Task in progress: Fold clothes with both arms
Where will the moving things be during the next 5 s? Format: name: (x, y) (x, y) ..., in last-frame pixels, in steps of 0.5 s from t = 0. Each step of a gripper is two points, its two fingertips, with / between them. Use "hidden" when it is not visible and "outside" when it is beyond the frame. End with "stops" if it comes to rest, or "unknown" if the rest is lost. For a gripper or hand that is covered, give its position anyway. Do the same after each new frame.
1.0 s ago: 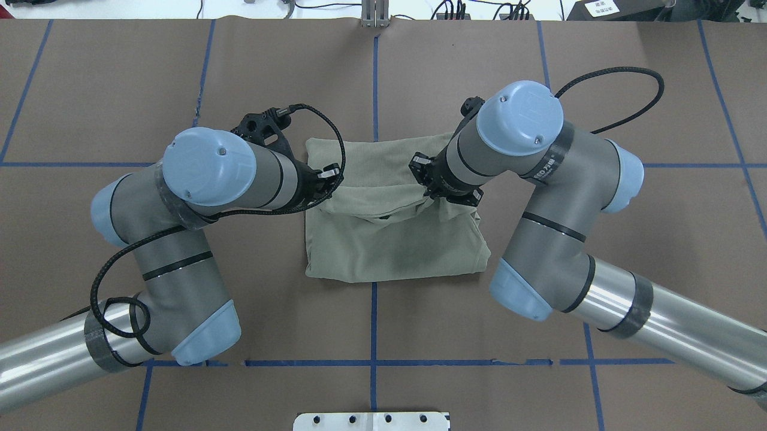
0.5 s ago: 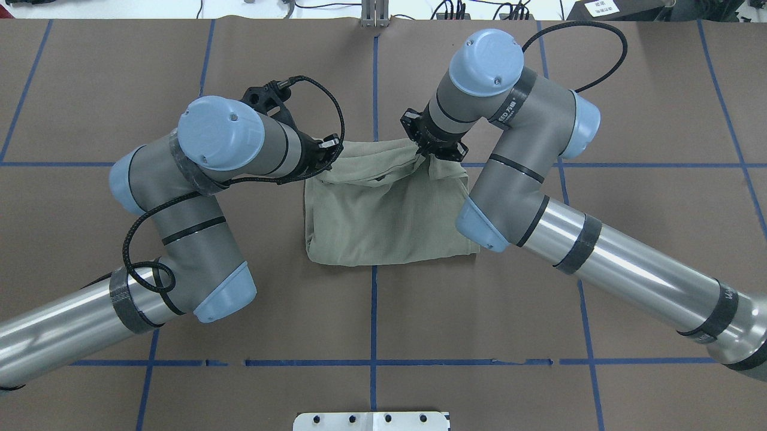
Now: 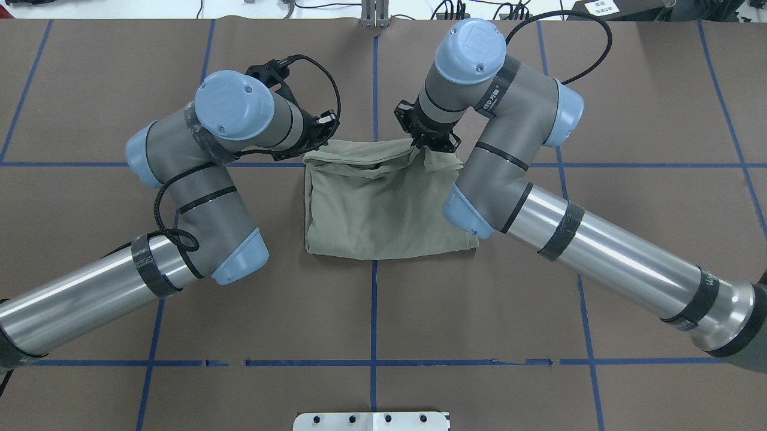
robot's left gripper: (317, 143)/(322, 140) (279, 112)/(311, 95) (217, 90)/(259, 75) (188, 85)/(232, 71) (183, 86)/(227, 73) (183, 88)/(226, 74) (151, 86)/(196, 81) outside/(38, 79) outside outside outside
robot's right gripper: (416, 144)/(418, 145) (407, 133)/(435, 150) (378, 165)/(418, 183) (371, 196)/(413, 204) (382, 164)/(423, 166) (393, 136)/(434, 138) (441, 96)/(484, 97) (595, 71)/(640, 65) (754, 106)/outside outside outside

